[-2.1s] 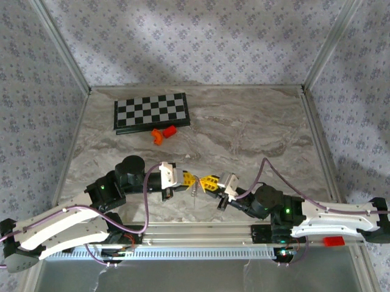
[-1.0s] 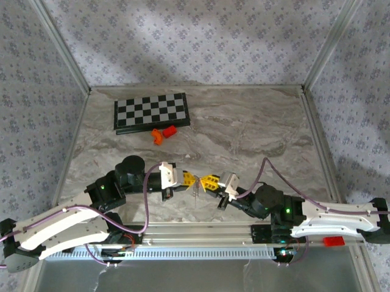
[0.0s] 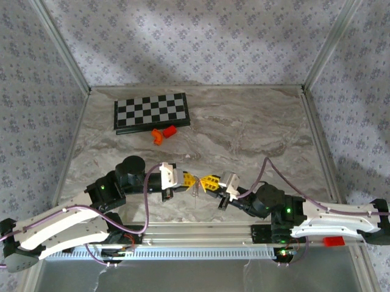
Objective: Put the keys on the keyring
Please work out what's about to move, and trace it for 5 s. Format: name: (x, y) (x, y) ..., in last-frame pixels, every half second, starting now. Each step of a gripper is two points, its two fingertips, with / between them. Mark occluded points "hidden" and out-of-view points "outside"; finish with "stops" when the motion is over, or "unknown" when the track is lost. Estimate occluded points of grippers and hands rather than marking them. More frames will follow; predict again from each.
large metal keyring plate with small rings: (196, 190) (196, 190) (196, 190) (196, 190) (196, 190) (196, 190) (196, 190) (199, 188) (207, 182) (203, 180) (202, 181)
key with red tag: (200, 180) (200, 180) (200, 181) (200, 181) (201, 181) (201, 181) (201, 182) (204, 182) (217, 178) (227, 177) (235, 177)
robot's left gripper: (195, 180)/(195, 180) (195, 180)/(195, 180) (195, 180)/(195, 180) (195, 180)/(195, 180) (195, 180)/(195, 180) (195, 180)/(195, 180) (195, 180)/(195, 180) (196, 179)/(196, 179) (200, 166)/(200, 166) (187, 172)/(187, 172) (183, 187)/(184, 187)
robot's right gripper: (201, 181)/(201, 180) (200, 181)/(201, 181) (200, 181)/(201, 181) (201, 182)/(201, 181) (201, 182)/(201, 181) (202, 181)/(202, 181) (202, 183)/(202, 183) (203, 183)/(203, 183) (221, 175)/(221, 175) (233, 169)/(233, 169) (236, 174)/(236, 174)

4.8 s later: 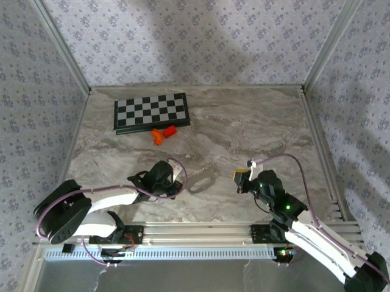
robot's left gripper: (181, 186)/(181, 186) (180, 189)/(184, 191) (182, 174)/(193, 182) (196, 168)/(206, 177) (208, 167)/(216, 174) (216, 171)/(221, 177) (217, 172)/(220, 175) (218, 173)/(220, 176) (218, 174)/(219, 174) (216, 172)/(216, 172) (207, 166)/(207, 166)
robot's right gripper: (235, 172)/(235, 172) (239, 176)/(239, 176) (240, 176)/(240, 176) (240, 176)/(241, 176) (240, 178)/(246, 180) (242, 175)/(249, 177) (244, 174)/(250, 177) (244, 174)/(251, 177) (245, 174)/(251, 177) (243, 172)/(248, 173) (227, 170)/(230, 167)

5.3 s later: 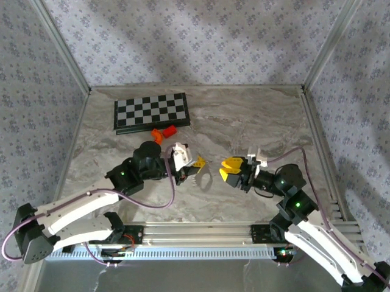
large metal keyring plate with small rings: (204, 178) (214, 177) (208, 179) (211, 181) (208, 182) (208, 184) (198, 185) (198, 186) (201, 188) (197, 189) (203, 185)
robot's left gripper: (204, 162)/(204, 162) (203, 164)/(203, 164) (204, 168)/(204, 168) (204, 169)/(204, 169) (204, 169)/(204, 169) (205, 169)/(205, 169) (200, 163)/(202, 172) (198, 169)/(199, 174) (199, 172)/(200, 178) (200, 176)/(200, 176) (199, 172)/(199, 172)
robot's right gripper: (220, 169)/(222, 163) (211, 173)/(212, 168) (210, 173)/(211, 167) (210, 174)/(211, 166) (209, 173)/(210, 167) (208, 171)/(208, 171) (204, 170)/(204, 170) (205, 177)/(205, 177) (204, 178)/(204, 178) (204, 178)/(204, 178) (207, 182)/(210, 171)

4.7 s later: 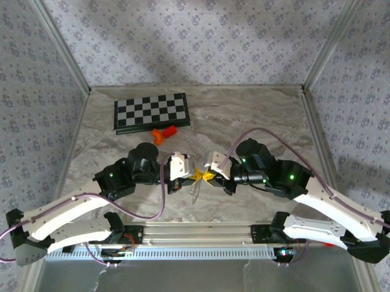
large metal keyring plate with small rings: (196, 190) (205, 185) (205, 184) (202, 184) (204, 185) (199, 186) (196, 187) (200, 191) (199, 188) (195, 188) (195, 189)
robot's right gripper: (204, 177)/(204, 177) (207, 180)/(210, 170) (209, 175)/(211, 167) (208, 173)/(210, 165) (205, 171)/(205, 171) (199, 171)/(199, 171) (201, 179)/(201, 179) (201, 179)/(201, 179) (202, 184)/(204, 173) (221, 164)/(233, 153) (228, 176)/(244, 175)

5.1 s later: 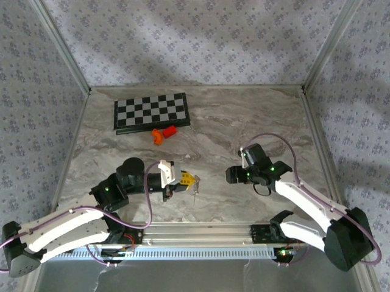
robot's right gripper: (229, 176)/(244, 175) (228, 172)/(237, 171) (225, 171)/(233, 169) (228, 172)/(234, 170) (230, 174)/(235, 172) (233, 174)/(234, 173) (229, 178)/(229, 178) (226, 193)/(226, 193) (224, 197)/(227, 196) stops

